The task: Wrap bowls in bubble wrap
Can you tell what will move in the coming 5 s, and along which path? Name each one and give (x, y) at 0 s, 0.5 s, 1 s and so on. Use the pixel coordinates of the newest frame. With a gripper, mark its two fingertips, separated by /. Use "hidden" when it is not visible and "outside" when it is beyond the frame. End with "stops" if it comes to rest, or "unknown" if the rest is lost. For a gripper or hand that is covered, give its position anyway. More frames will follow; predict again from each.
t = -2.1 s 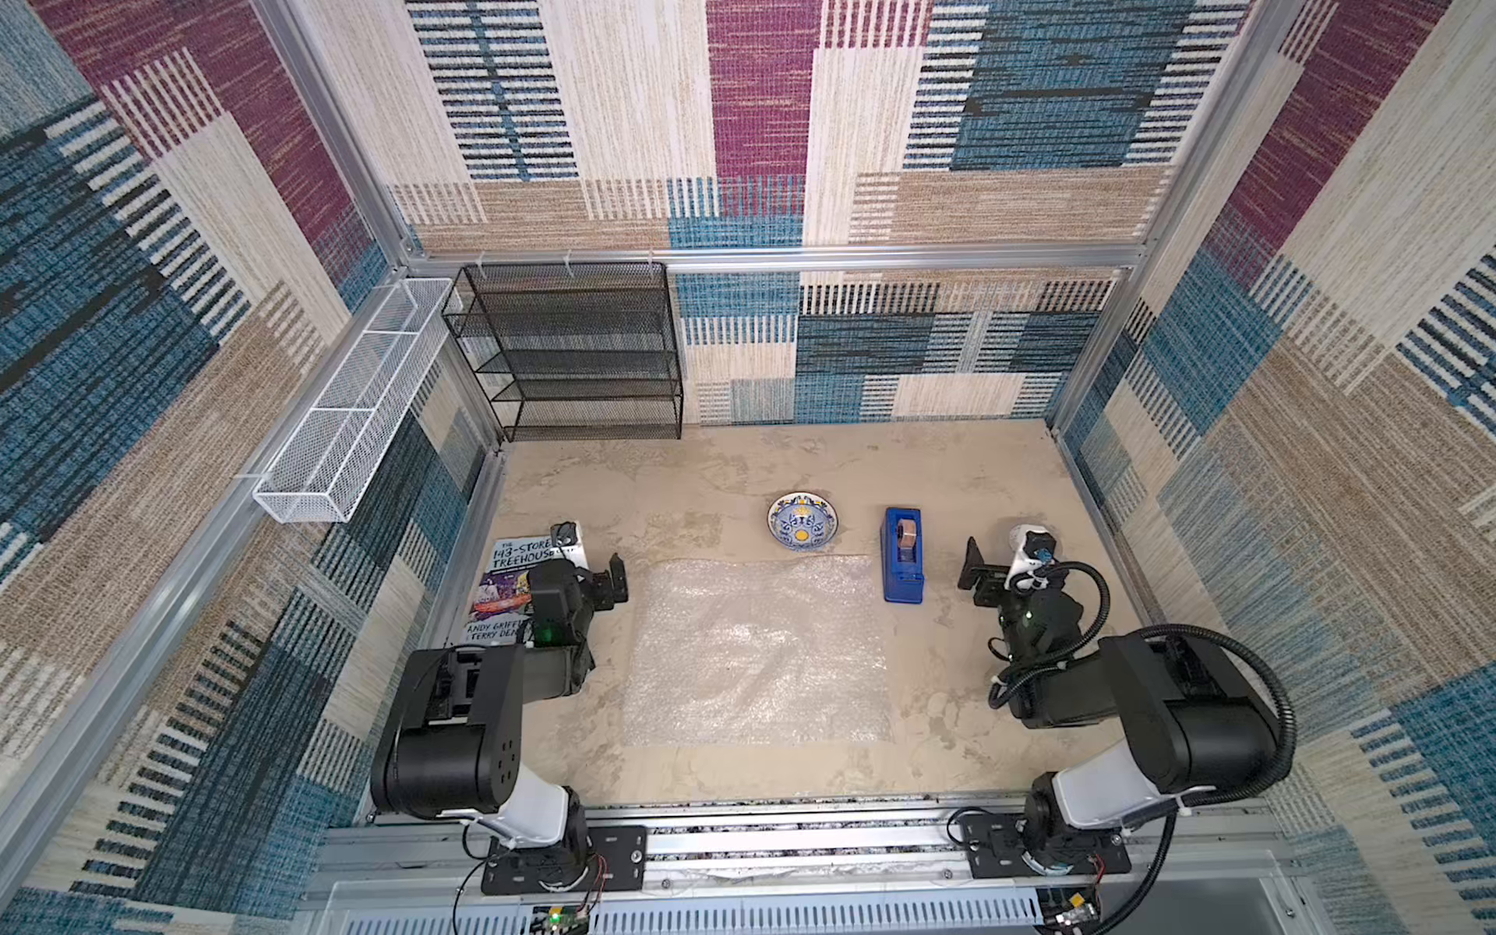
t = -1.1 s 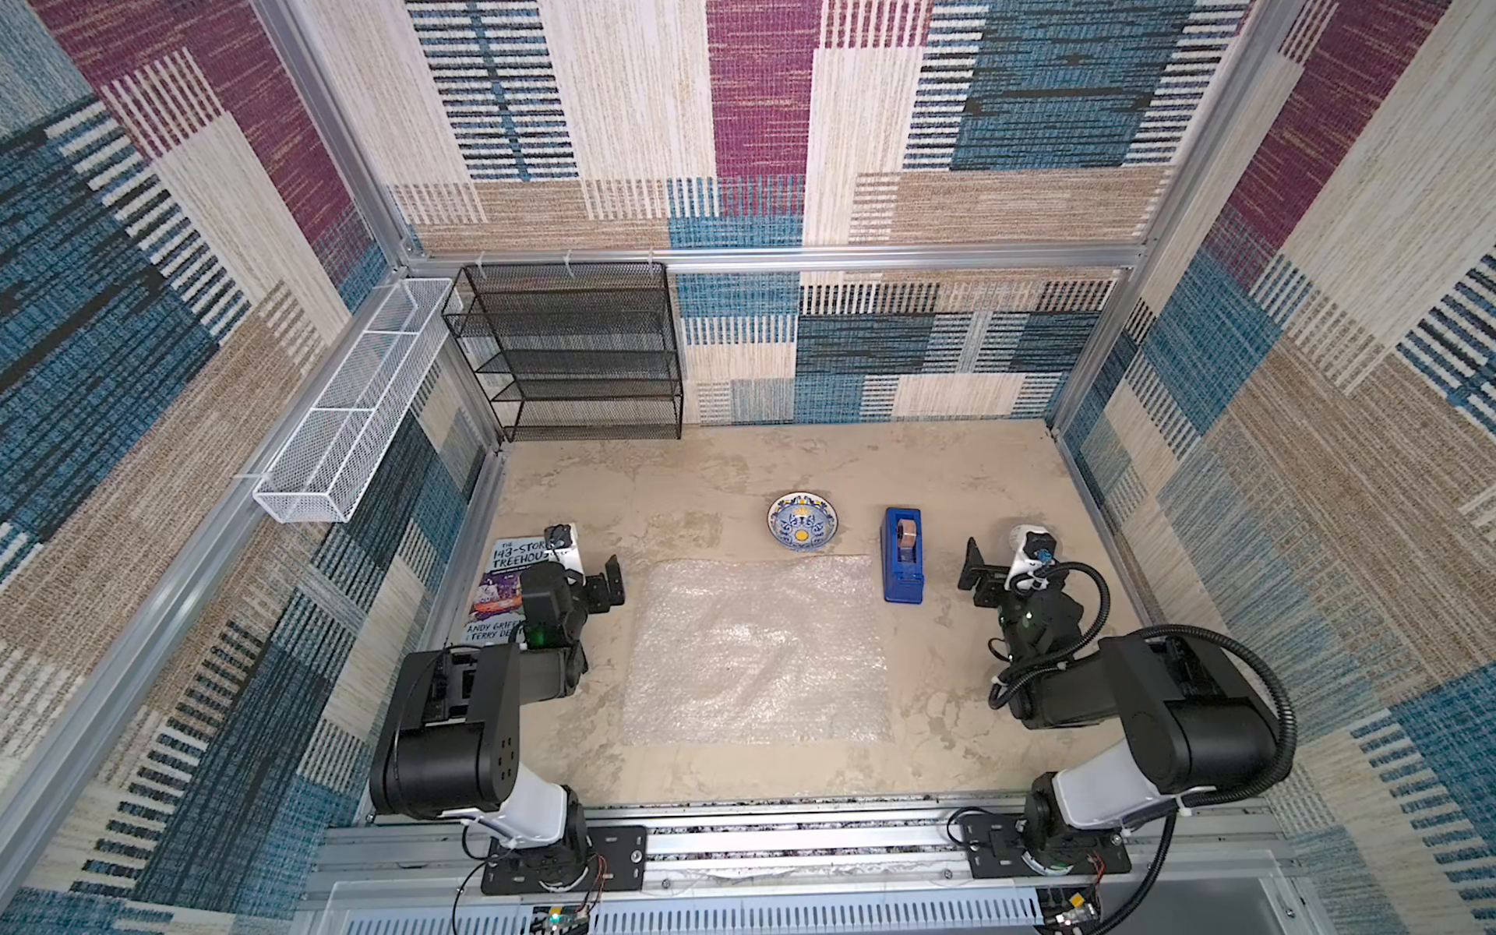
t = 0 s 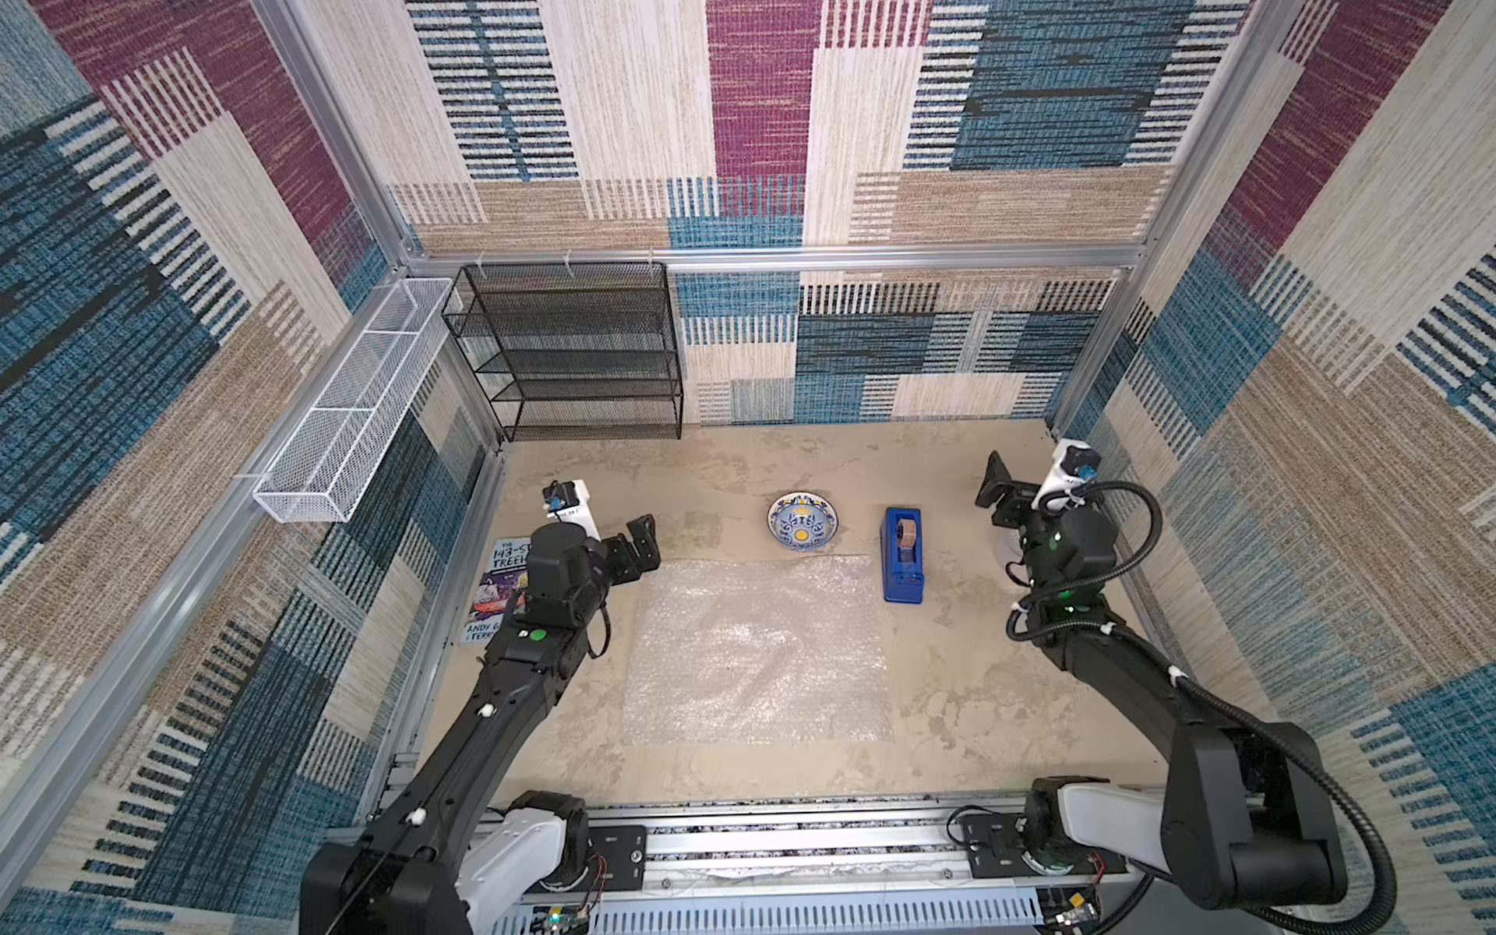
blue patterned bowl: (802, 519) (802, 519) (802, 519) (801, 519) (798, 519) (792, 518) (781, 521) (767, 544) (760, 618) stops
robot's left gripper: (590, 534)/(647, 518) (639, 573)/(687, 549) (662, 585)/(712, 566) (666, 587)/(715, 569) (667, 590)/(717, 573) (667, 592)/(716, 575) (655, 590)/(707, 573) (637, 579)/(690, 558) (640, 583)/(693, 562) (648, 589)/(701, 569) (651, 592)/(704, 573)
robot's right gripper: (993, 455)/(1055, 466) (897, 418)/(944, 430) (816, 475)/(836, 484) (818, 503)/(836, 512) (818, 518)/(833, 524) (813, 519)/(821, 522) (816, 514)/(818, 515) (789, 555)/(792, 555) (789, 618)/(791, 619) (787, 620)/(790, 620) (777, 603)/(811, 604)

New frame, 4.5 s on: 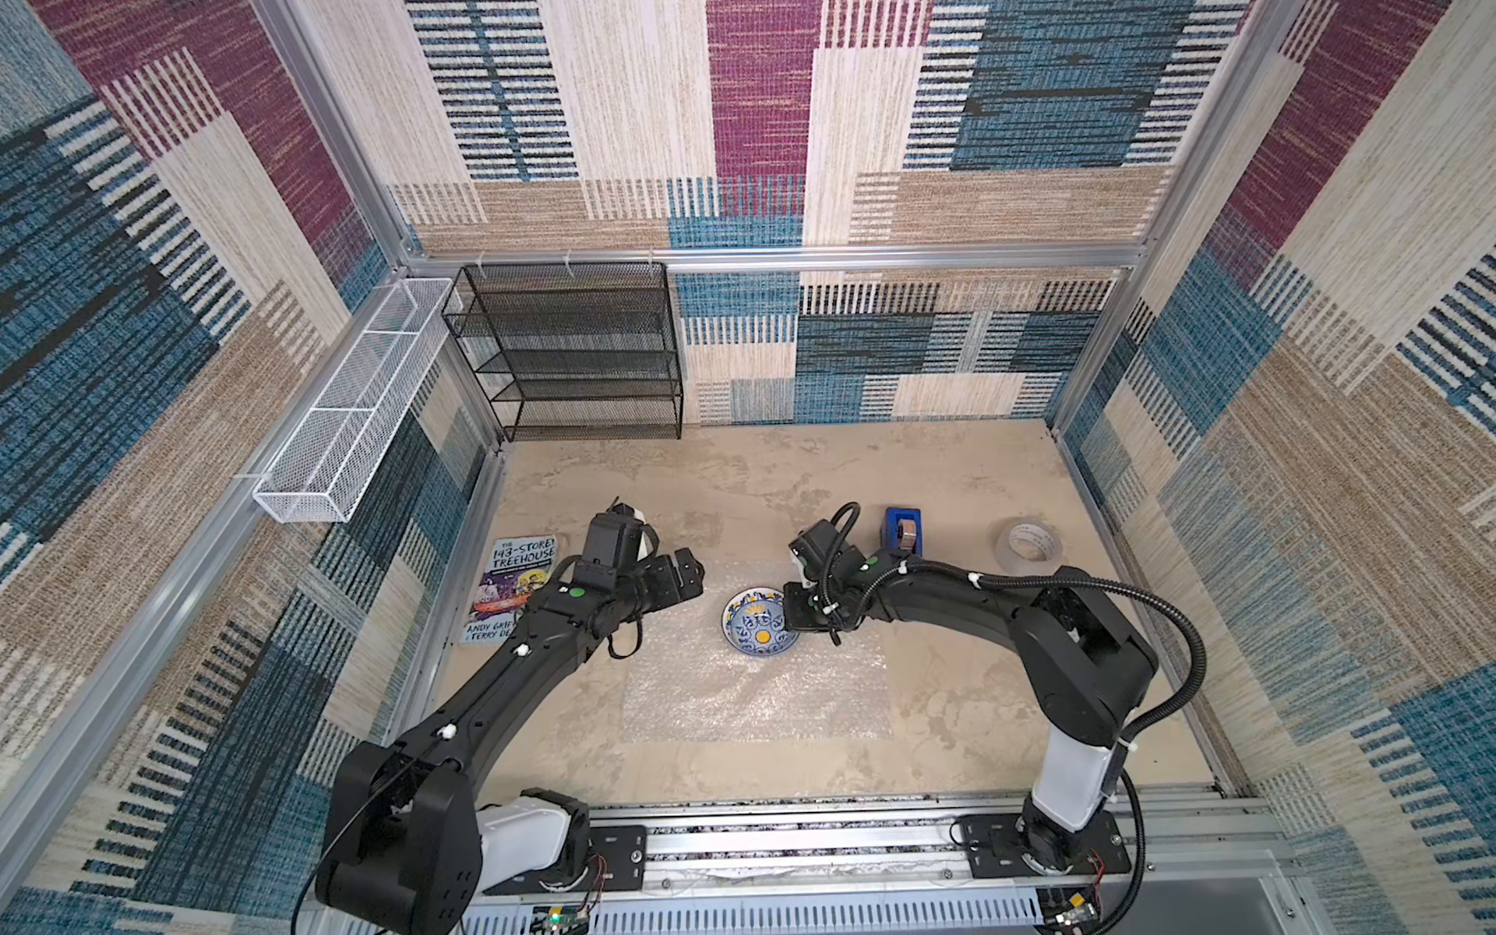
bubble wrap sheet: (757, 650) (757, 650) (757, 650) (757, 650) (757, 650) (757, 650) (757, 650) (757, 649) (756, 647) (739, 643) (727, 640)
robot's left gripper: (649, 589)/(701, 570) (652, 592)/(704, 573) (671, 600)/(721, 585) stops
robot's right gripper: (787, 620)/(790, 620) (782, 598)/(815, 599) (841, 574)/(865, 575) (850, 575)/(879, 577) (848, 571)/(873, 575) (853, 578)/(876, 583) (882, 702)/(908, 716) (863, 718)/(884, 734) (862, 697)/(869, 701) (808, 626)/(808, 626) (763, 595)/(763, 595)

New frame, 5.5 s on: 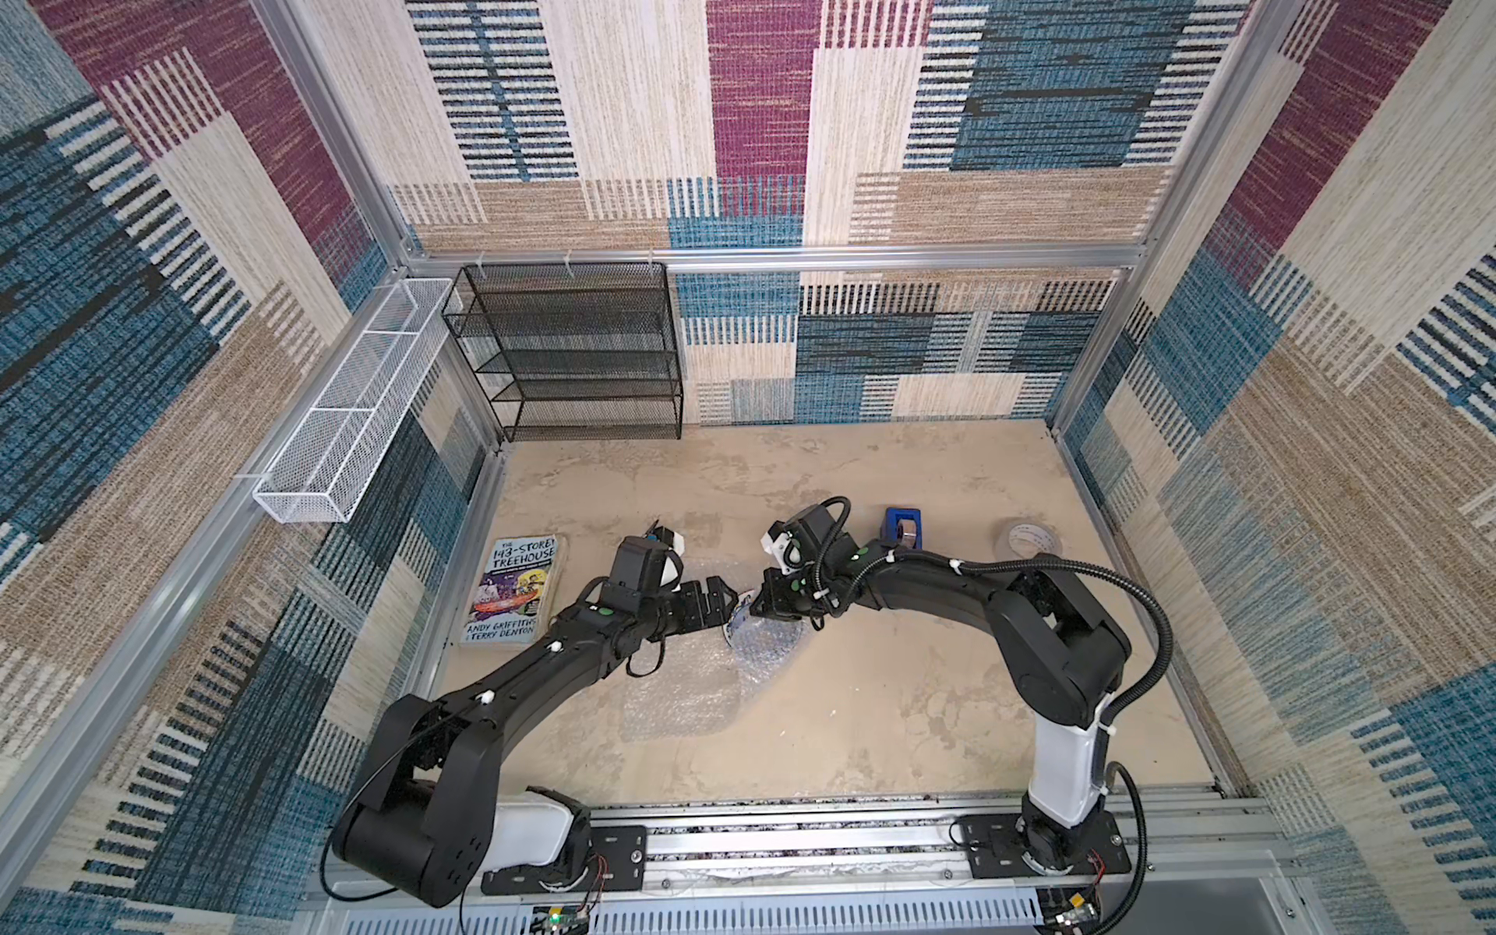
robot's left gripper: (688, 610)/(736, 598) (696, 621)/(742, 611) (702, 635)/(749, 627) (706, 630)/(751, 623) (702, 631)/(741, 626) (701, 624)/(740, 619) stops
robot's right gripper: (751, 611)/(751, 611) (738, 611)/(758, 614) (722, 597)/(741, 602) (723, 600)/(741, 606) (722, 596)/(740, 601) (762, 570)/(780, 576) (843, 600)/(865, 615) (837, 584)/(855, 601) (832, 569)/(844, 582) (832, 571)/(833, 572) (806, 564)/(806, 564)

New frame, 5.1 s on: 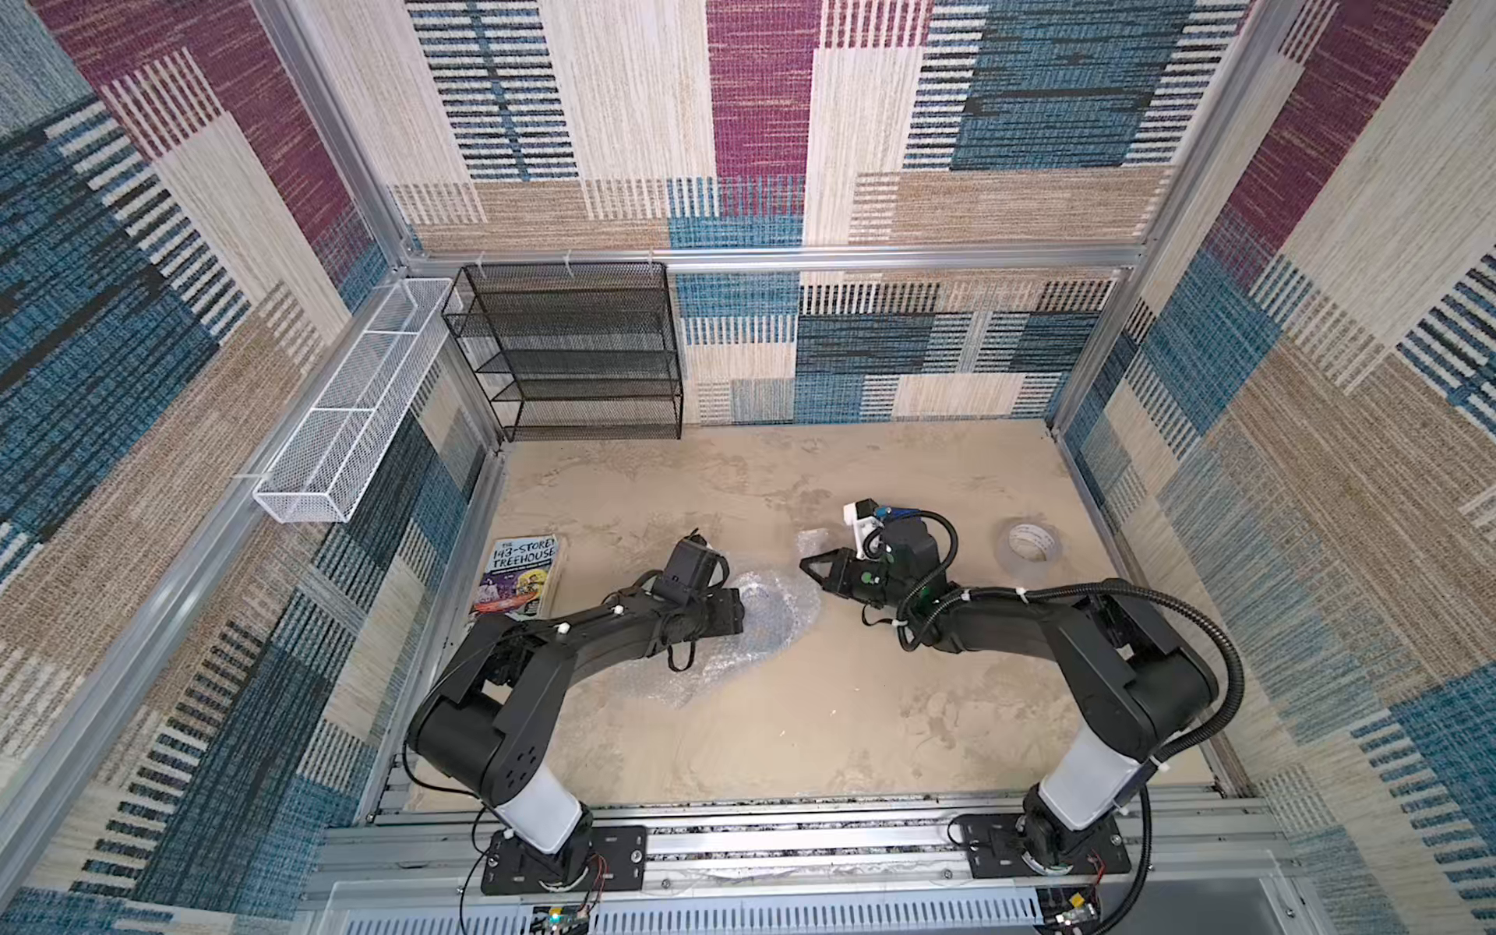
robot's right gripper: (801, 564)/(801, 564) (770, 583)/(770, 583) (754, 612)/(754, 612) (750, 619)/(750, 619) (748, 625)/(748, 624) (748, 625)/(748, 625) (750, 625)/(751, 624) (747, 604)/(760, 600) (768, 603)/(796, 605) (750, 616)/(774, 620) (758, 623)/(769, 625)

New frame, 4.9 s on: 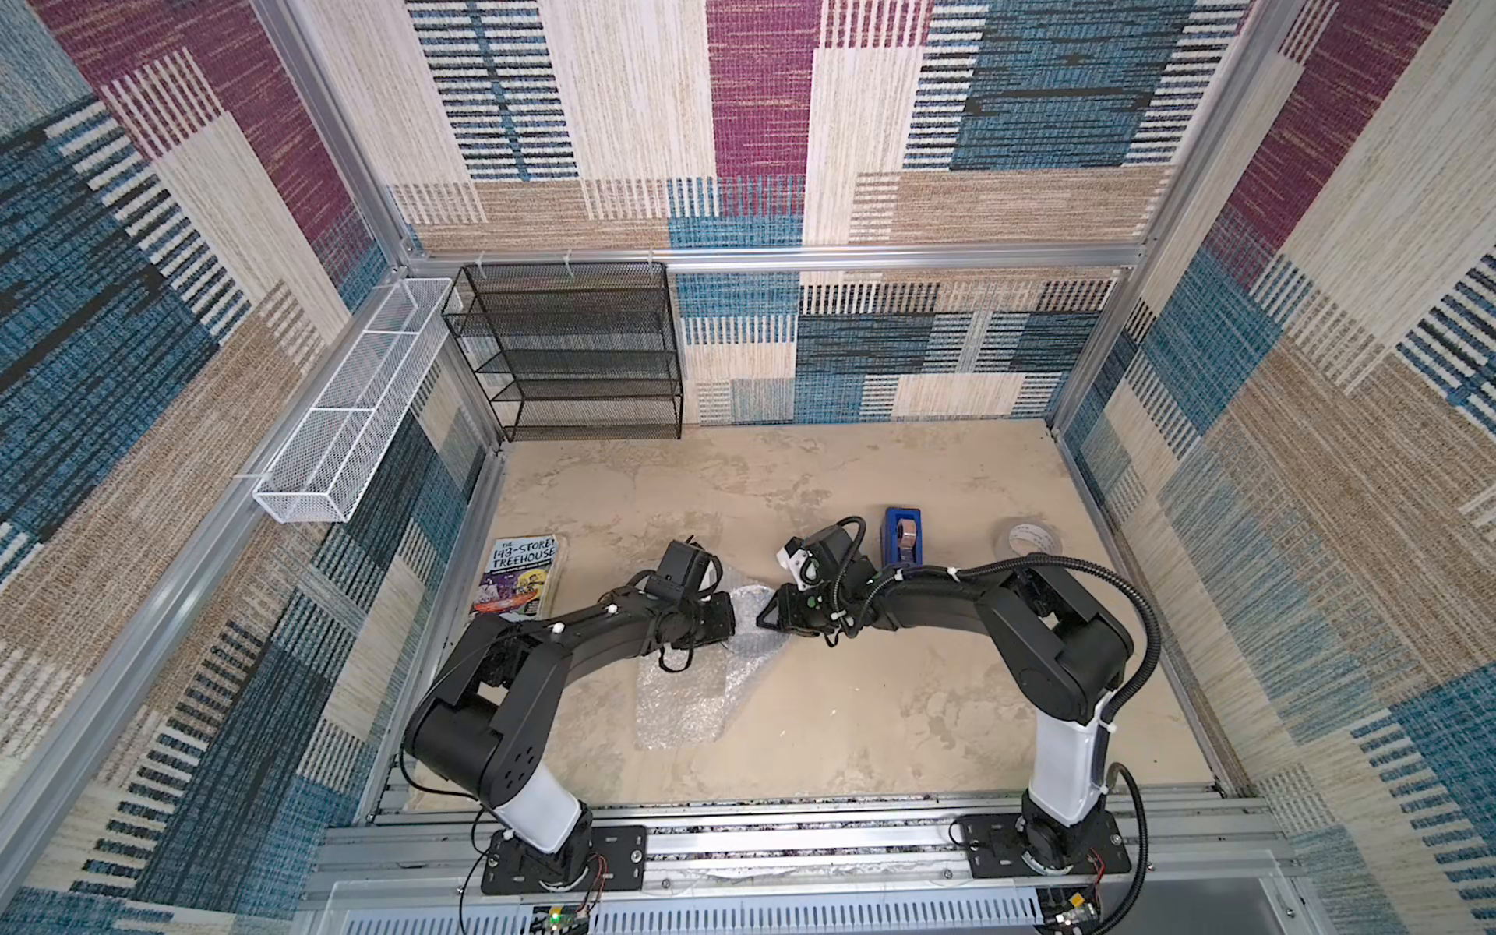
robot's left gripper: (730, 626)/(735, 624) (705, 601)/(747, 591) (612, 608)/(661, 582) (632, 604)/(668, 581) (657, 591)/(673, 580) (676, 571)/(682, 567) (715, 566)/(716, 566) (749, 610)/(750, 610) (758, 638)/(759, 638) (763, 644)/(765, 645) (765, 649)/(767, 649)
robot's right gripper: (757, 623)/(768, 625) (759, 619)/(765, 620) (763, 623)/(769, 623) (763, 623)/(769, 624) (761, 623)/(768, 624) (760, 623)/(766, 623) (757, 621)/(763, 622) (754, 623)/(760, 623) (755, 627)/(761, 627) (770, 622)/(783, 624) (789, 604)/(811, 608)

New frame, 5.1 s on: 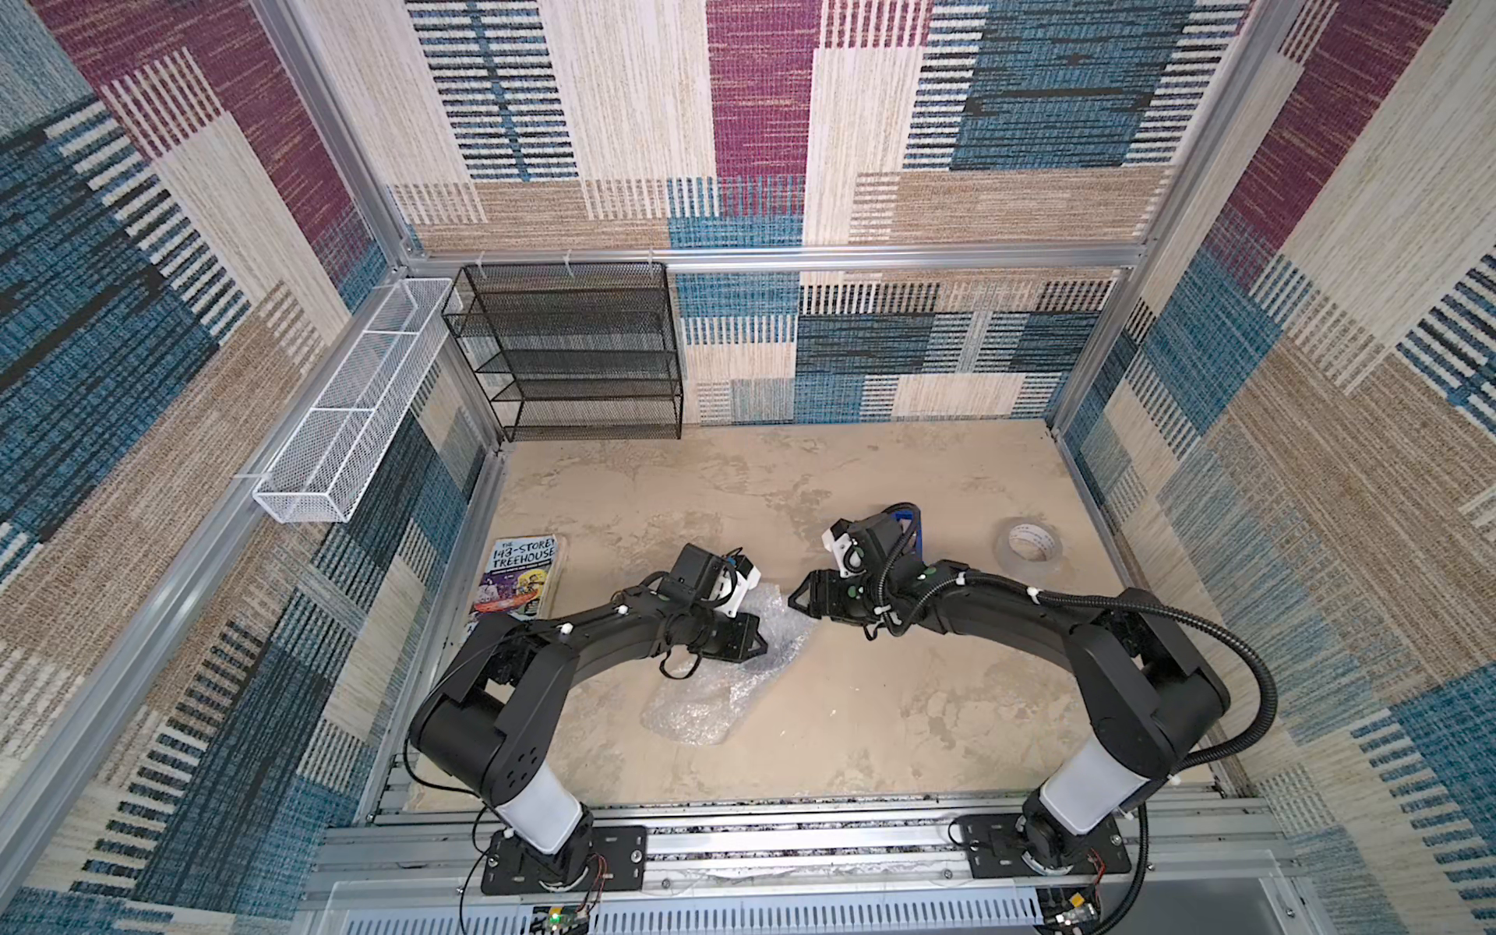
blue patterned bowl: (755, 626) (755, 626) (754, 626) (754, 623) (761, 613) (769, 603) (769, 603) (769, 603) (766, 602) stops
bubble wrap sheet: (727, 659) (727, 659) (725, 659) (723, 652) (729, 633) (739, 615) (739, 615) (739, 614) (740, 609) (745, 598) (748, 591)
robot's left gripper: (765, 650)/(766, 650) (767, 649)/(768, 650) (769, 648)/(770, 648) (766, 628)/(781, 630) (724, 586)/(760, 589) (629, 618)/(669, 595) (642, 663)/(676, 630) (663, 640)/(689, 612) (686, 613)/(686, 612) (716, 573)/(716, 572) (759, 571)/(760, 570)
robot's right gripper: (789, 602)/(817, 608) (775, 609)/(805, 615) (760, 627)/(781, 631) (770, 630)/(771, 630) (772, 609)/(775, 610) (786, 605)/(790, 606) (788, 604)/(792, 605) (788, 605)/(792, 606) (787, 604)/(790, 606) (776, 601)/(779, 602) (768, 599)/(772, 600)

